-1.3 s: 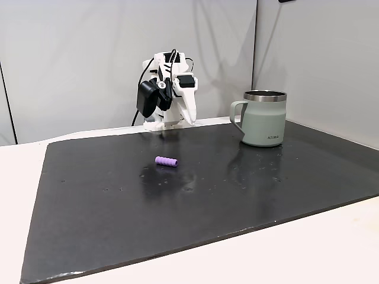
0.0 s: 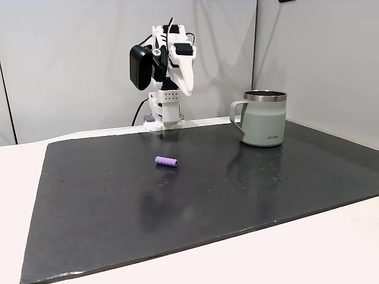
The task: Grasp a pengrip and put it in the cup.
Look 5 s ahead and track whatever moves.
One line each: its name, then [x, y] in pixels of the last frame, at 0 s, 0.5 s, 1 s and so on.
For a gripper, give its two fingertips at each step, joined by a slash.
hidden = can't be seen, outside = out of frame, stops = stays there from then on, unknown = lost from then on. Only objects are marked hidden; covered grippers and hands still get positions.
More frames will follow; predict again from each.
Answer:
purple pen grip: [166, 162] [166, 162] [166, 162] [166, 162] [166, 162] [166, 162] [167, 162] [174, 128] [206, 86] [248, 69] hidden
white robot gripper: [191, 91]/[189, 96] [177, 105]/[176, 105] [172, 127]/[174, 125] [160, 147]/[167, 143] [155, 162]/[166, 154] [156, 169]/[166, 160] [159, 166]/[165, 161] [167, 132]/[172, 128] [201, 89]/[201, 87] [248, 70]/[242, 71] [269, 76]/[259, 78]

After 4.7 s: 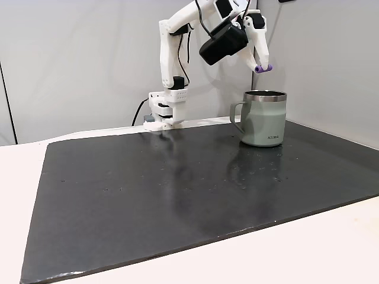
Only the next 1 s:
white robot gripper: [265, 69]/[258, 71] [271, 80]/[259, 82] [277, 91]/[261, 93]

